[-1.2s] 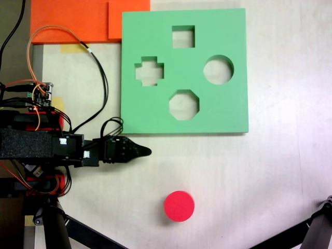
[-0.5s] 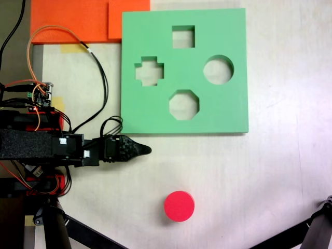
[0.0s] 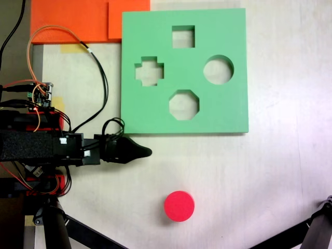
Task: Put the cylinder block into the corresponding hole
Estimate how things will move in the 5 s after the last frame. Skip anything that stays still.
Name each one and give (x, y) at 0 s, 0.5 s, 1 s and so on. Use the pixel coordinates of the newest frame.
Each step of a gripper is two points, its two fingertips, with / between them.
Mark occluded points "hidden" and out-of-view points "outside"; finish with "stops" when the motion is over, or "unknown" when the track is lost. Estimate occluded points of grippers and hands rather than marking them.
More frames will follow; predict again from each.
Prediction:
red cylinder block: (179, 206) (179, 206) (179, 206) (179, 206) (180, 207) (184, 208) (208, 165) (217, 98) (218, 67) (222, 63) (221, 64)
gripper: (154, 151)/(143, 145) (144, 192)/(150, 165) (128, 220)/(146, 175) (160, 232)/(177, 188) (176, 238)/(191, 199) (187, 228)/(197, 200) (217, 195)/(222, 163) (232, 92)/(219, 67) (239, 74)/(223, 54) (241, 69)/(224, 51) (242, 74)/(221, 52)

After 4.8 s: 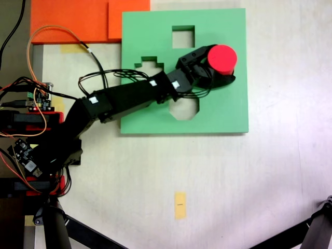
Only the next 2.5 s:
gripper: (240, 70)/(224, 53) (232, 81)/(209, 54) (185, 103)/(181, 85) (171, 164)/(159, 159) (151, 152)/(137, 152) (151, 152)/(137, 151)

